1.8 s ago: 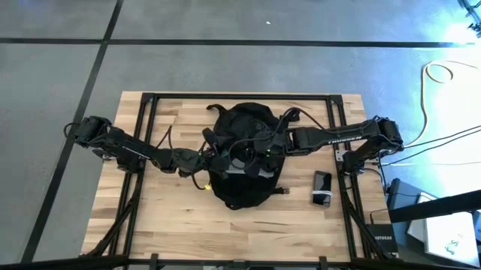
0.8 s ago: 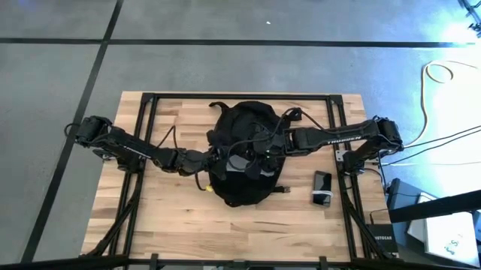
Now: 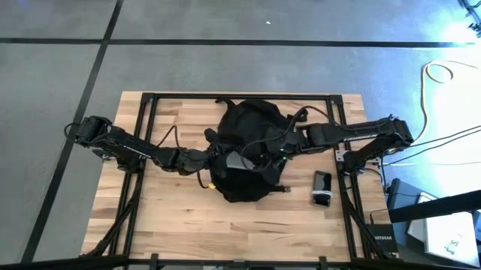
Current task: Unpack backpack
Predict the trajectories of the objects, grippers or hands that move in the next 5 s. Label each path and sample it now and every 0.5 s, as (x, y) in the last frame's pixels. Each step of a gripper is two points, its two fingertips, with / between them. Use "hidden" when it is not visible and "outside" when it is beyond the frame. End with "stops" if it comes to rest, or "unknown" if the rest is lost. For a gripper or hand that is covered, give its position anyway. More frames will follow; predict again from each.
robot's right gripper: (254, 169)/(255, 156) (284, 179)/(288, 163) (320, 207)/(330, 195) (306, 239)/(312, 226) (316, 219)/(319, 205) (314, 214)/(318, 198) (317, 208)/(322, 192) (318, 199)/(323, 186) (318, 197)/(322, 187) (318, 198)/(320, 192) (323, 195)/(325, 192)

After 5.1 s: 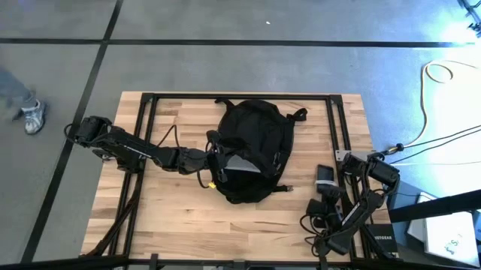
black device with white band: (325, 182) (322, 178) (322, 178) (322, 178) (322, 178) (317, 177) stops
robot's right gripper: (323, 195)/(324, 193) (324, 192)/(324, 192) (322, 191)/(327, 187) (314, 195)/(331, 188) (314, 189)/(332, 184) (307, 189)/(325, 185) (298, 188)/(315, 184) (299, 190)/(314, 178) (293, 206)/(289, 184) (321, 195)/(307, 180) (319, 194)/(303, 181)

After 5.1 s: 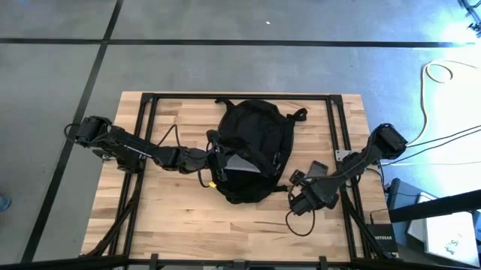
black device with white band: (314, 178) (314, 180) (315, 181) (315, 182) (315, 182) (315, 181) (313, 180) (302, 180) (275, 178) (253, 176) (248, 172)
robot's left gripper: (238, 148)/(238, 148) (238, 148)/(238, 148) (238, 149)/(238, 149) (238, 149)/(238, 149) (238, 149)/(238, 149) (238, 149)/(238, 149) (238, 149)/(238, 149) (238, 150)/(238, 150) (238, 150)/(238, 150) (239, 158)/(239, 158) (239, 158)/(239, 158)
robot's right gripper: (319, 193)/(302, 181) (318, 190)/(300, 182) (319, 195)/(302, 185) (318, 202)/(304, 188) (318, 199)/(305, 184) (318, 195)/(305, 180) (318, 193)/(306, 181) (307, 196)/(297, 182) (274, 212)/(268, 193) (243, 196)/(240, 176) (235, 193)/(230, 177)

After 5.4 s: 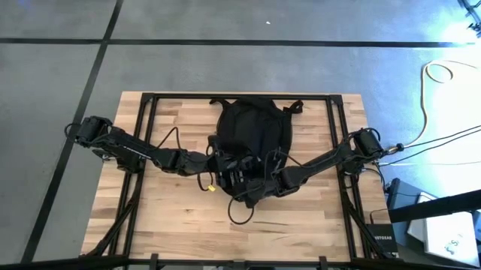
robot's left gripper: (239, 158)/(239, 158) (239, 158)/(239, 158) (239, 158)/(239, 158) (239, 159)/(239, 159) (235, 168)/(235, 168) (236, 172)/(236, 175) (239, 184)/(234, 200) (206, 151)/(210, 164) (214, 142)/(217, 154) (210, 142)/(210, 146) (212, 142)/(213, 144)
robot's right gripper: (232, 185)/(230, 169) (242, 178)/(242, 161) (248, 177)/(248, 159) (248, 183)/(247, 163) (268, 189)/(272, 171) (271, 199)/(279, 182) (246, 196)/(253, 178) (233, 205)/(236, 187) (227, 200)/(231, 182) stops

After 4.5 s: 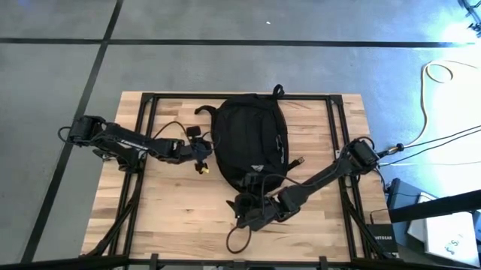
robot's left gripper: (210, 142)/(210, 146) (212, 142)/(213, 144) (212, 138)/(214, 146) (216, 146)/(216, 151) (217, 148)/(218, 151) (218, 156)/(218, 156) (221, 173)/(221, 173) (220, 175)/(220, 175) (222, 178)/(222, 178) (223, 179)/(223, 179) (225, 183)/(225, 183)
robot's right gripper: (227, 200)/(231, 183) (227, 200)/(231, 183) (227, 200)/(231, 183) (227, 200)/(231, 183) (227, 200)/(231, 183) (237, 196)/(240, 180) (236, 194)/(240, 179) (224, 170)/(230, 157) (221, 166)/(227, 155) (218, 156)/(219, 156) (217, 150)/(217, 150)

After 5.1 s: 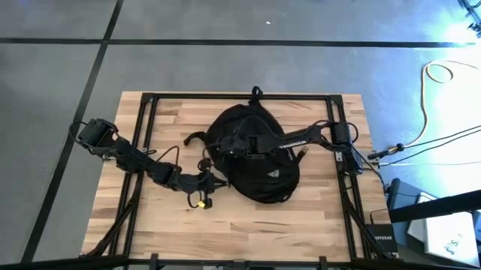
robot's left gripper: (227, 186)/(227, 186) (226, 189)/(226, 190) (227, 190)/(227, 190) (227, 191)/(227, 191) (227, 191)/(227, 191) (224, 184)/(223, 194) (223, 172)/(222, 181) (221, 174)/(218, 181) (221, 173)/(221, 174) (219, 170)/(219, 171) (218, 168)/(218, 168)
robot's right gripper: (217, 147)/(217, 147) (221, 150)/(221, 150) (229, 189)/(229, 181) (227, 192)/(226, 183) (227, 187)/(227, 186) (227, 189)/(227, 189) (228, 193)/(228, 193) (228, 194)/(228, 194) (226, 196)/(226, 196) (231, 201)/(231, 201) (240, 222)/(240, 222)

